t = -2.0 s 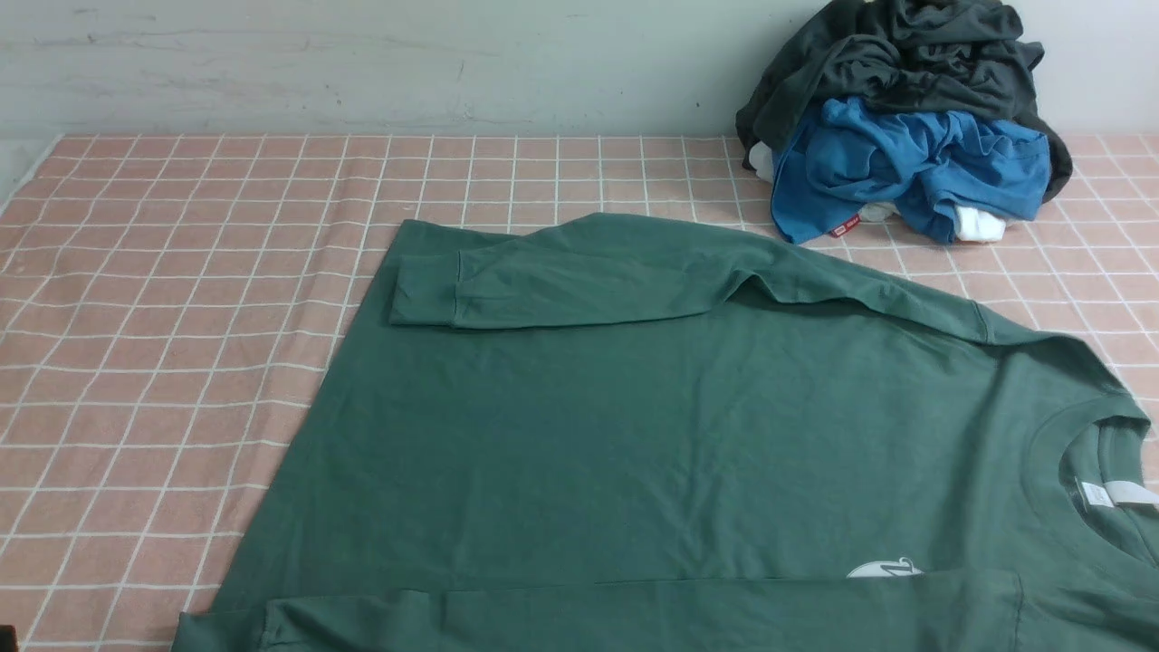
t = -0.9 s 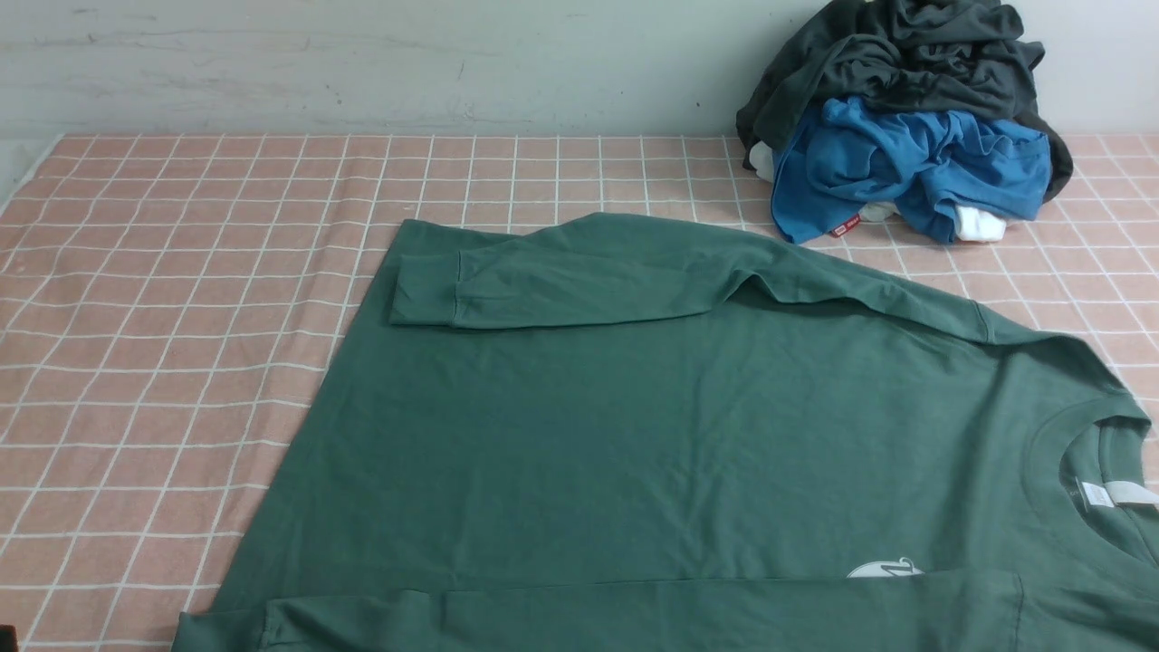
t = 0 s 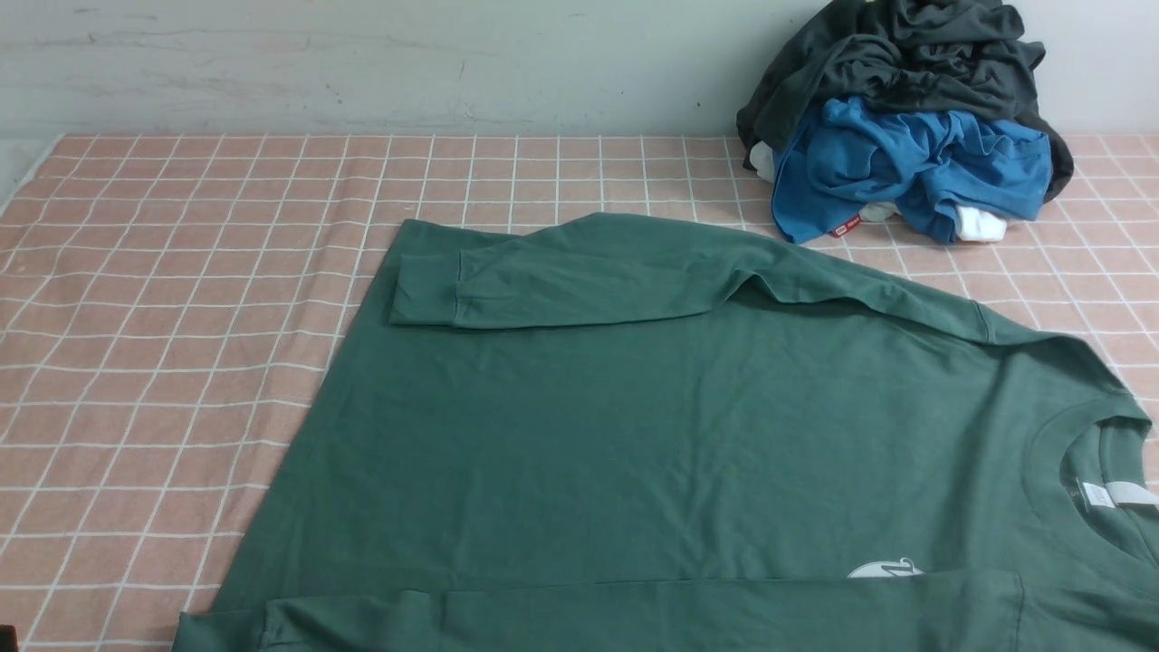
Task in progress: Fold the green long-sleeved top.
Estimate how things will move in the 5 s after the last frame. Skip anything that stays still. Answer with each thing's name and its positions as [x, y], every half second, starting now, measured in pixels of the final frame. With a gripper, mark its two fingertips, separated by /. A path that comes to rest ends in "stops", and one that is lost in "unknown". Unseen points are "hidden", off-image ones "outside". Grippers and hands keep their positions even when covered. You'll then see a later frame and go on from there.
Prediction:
robot's left gripper: outside outside [9, 612]/[9, 612] outside [74, 469]/[74, 469] [195, 556]/[216, 568] [223, 616]/[294, 649] [258, 633]/outside [273, 634]/[277, 636] [362, 336]/[365, 338] [381, 339]/[388, 343]
robot's right gripper: outside outside outside outside outside [1146, 630]/[1146, 630] [1115, 644]/[1115, 644] [1102, 620]/[1102, 620] [1102, 618]/[1102, 618] [1089, 589]/[1089, 589] [1092, 598]/[1092, 598]

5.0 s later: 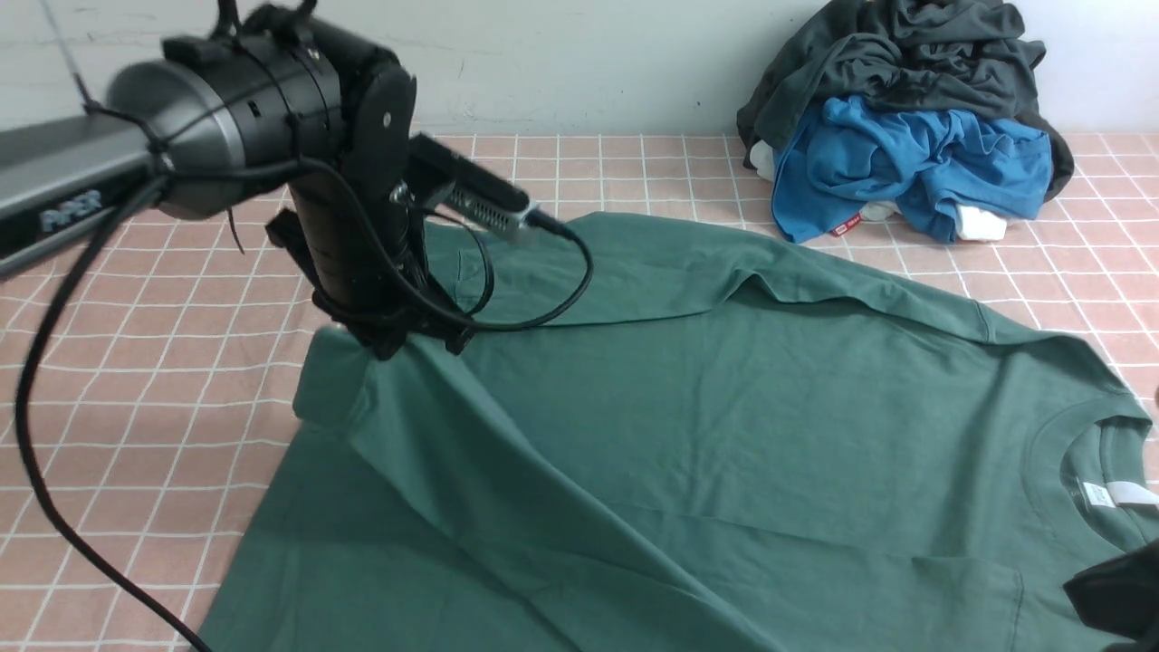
robot's left gripper: [381, 339]/[388, 343] [301, 380]/[360, 408] [177, 633]/outside outside outside [259, 389]/[304, 404] [370, 291]/[411, 300] [400, 306]/[440, 310] [427, 276]/[431, 276] [393, 227]/[397, 228] [304, 518]/[312, 519]
robot's right gripper: [1092, 598]/[1092, 598] [1123, 603]/[1123, 603] [1122, 644]/[1122, 644] outside outside outside [1013, 645]/[1026, 632] [1008, 547]/[1026, 534] [986, 508]/[1005, 495] [1044, 524]/[1063, 511] [1022, 495]/[1043, 480]

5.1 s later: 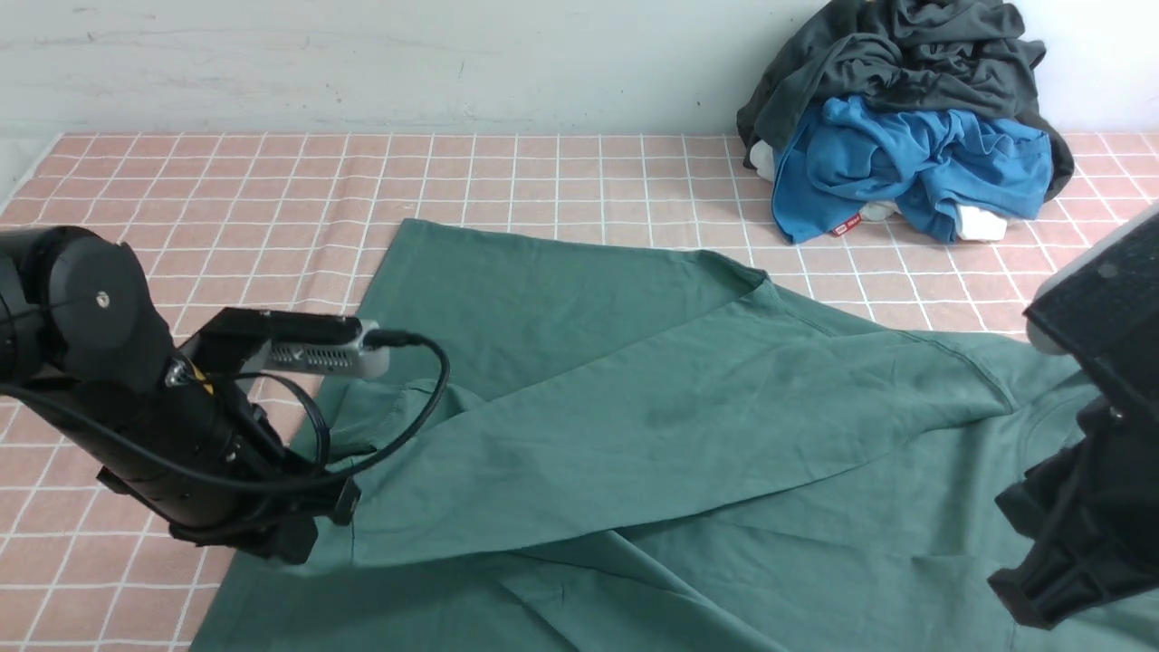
green long-sleeved top: [674, 476] [674, 476] [674, 476] [674, 476] [674, 476] [661, 485] [652, 489] [652, 489] [652, 489] [655, 451] [662, 362]
robot's left gripper: [290, 538]/[306, 540] [295, 648]/outside outside outside outside outside outside outside outside [224, 577]/[227, 580] [285, 224]/[288, 226]
robot's right gripper: [1023, 500]/[1047, 483] outside/[1032, 622] outside outside outside/[1051, 641] outside/[1062, 608] outside/[1049, 650] outside outside [952, 522]/[952, 518] [925, 274]/[927, 272]

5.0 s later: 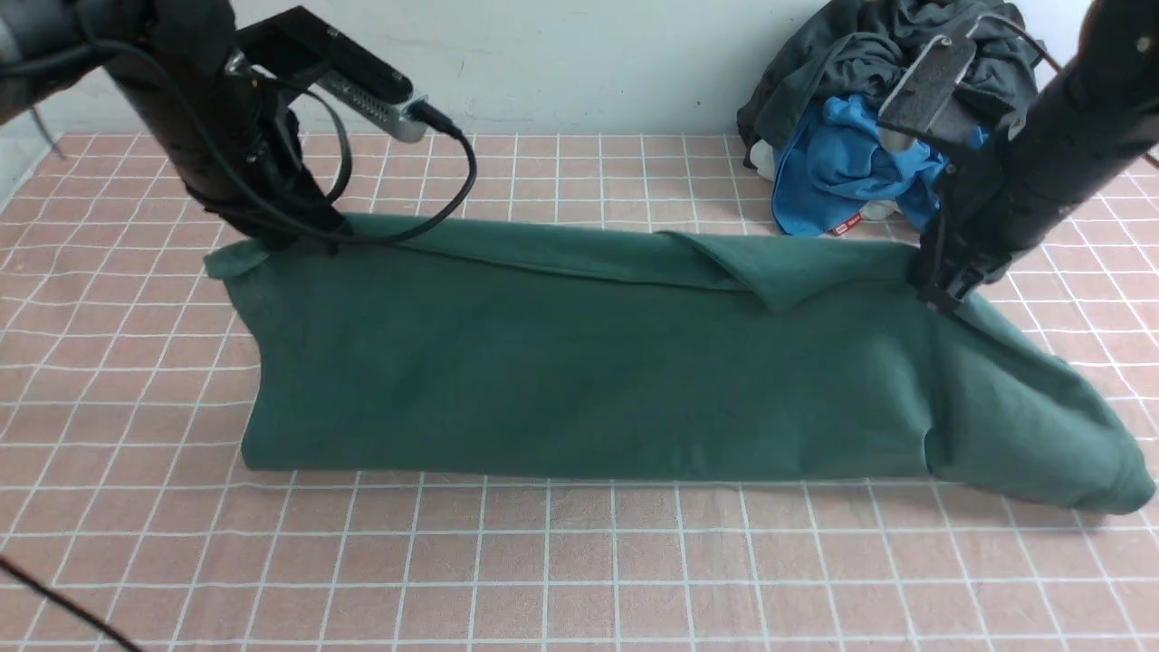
green long-sleeved top: [661, 362] [673, 359] [681, 357] [681, 356] [681, 353] [679, 352] [671, 355] [677, 355] [677, 355] [683, 350] [714, 336]
robot's left gripper: [276, 235]/[279, 237] [349, 229]/[353, 232] [293, 202]/[338, 224] [350, 225]/[376, 236] [388, 229]/[388, 229] [403, 368]/[403, 368] [355, 436]/[355, 436] [338, 433]/[338, 433] [338, 433]/[338, 433] [338, 433]/[338, 433] [312, 315]/[312, 315]
robot's right gripper: [928, 286]/[929, 283] [873, 261]/[877, 257] [889, 212]/[938, 197] [696, 326]/[714, 317] [778, 239]/[793, 240] [897, 243]/[914, 239] [970, 439]/[988, 436] [1134, 385]/[1157, 384] [1062, 390]/[1134, 404] [1063, 391]/[1095, 395] outside

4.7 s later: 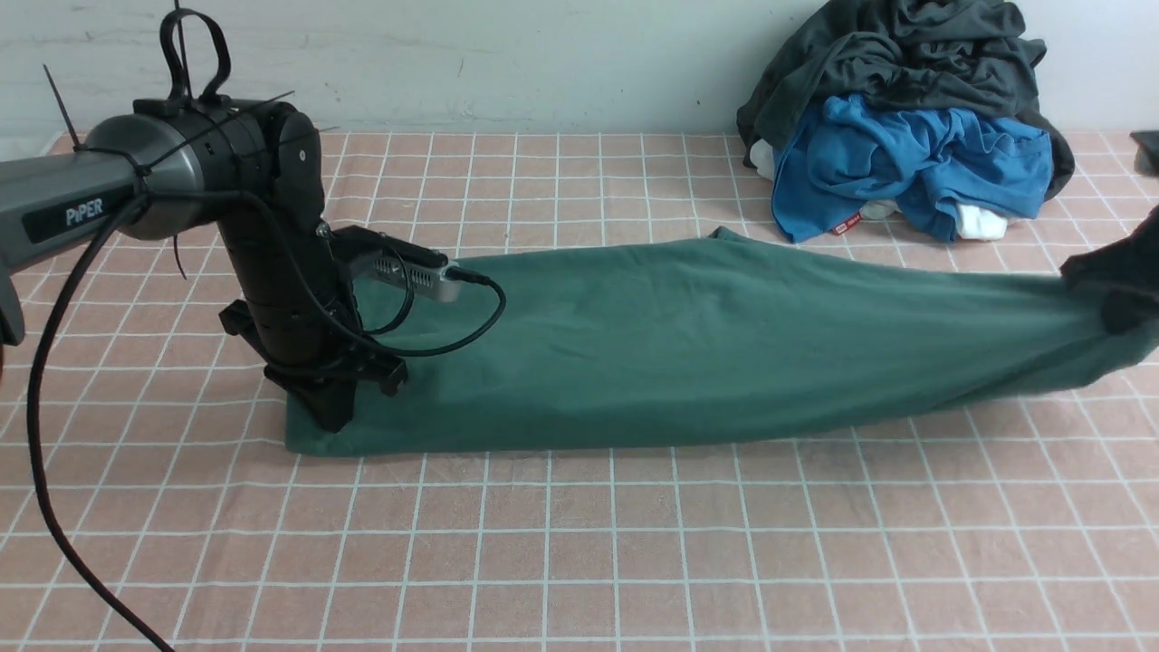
green long-sleeved top: [688, 344] [737, 329] [725, 338] [699, 352] [677, 364] stops
robot's left gripper: [337, 422]/[337, 422] [285, 248]/[285, 248] [256, 211]/[256, 211] [255, 210]/[255, 210] [273, 226]/[273, 226] [273, 236]/[273, 236] [101, 256]/[101, 256] outside outside stops
robot's right gripper: [1122, 326]/[1125, 326] [1077, 38]/[1081, 37] [570, 243]/[573, 242] [499, 201]/[541, 180] [572, 349]/[615, 331] [531, 269]/[574, 248] [722, 184]/[765, 156] [1134, 202]/outside outside outside outside

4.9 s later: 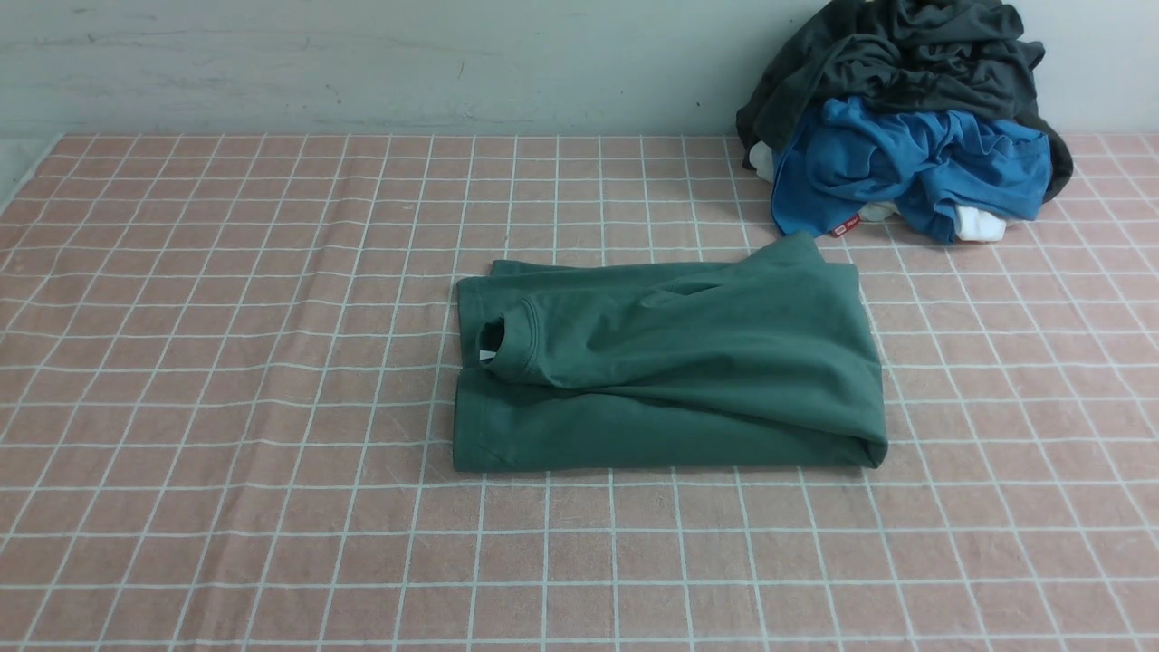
robot's left gripper: outside outside outside outside outside outside outside outside stops

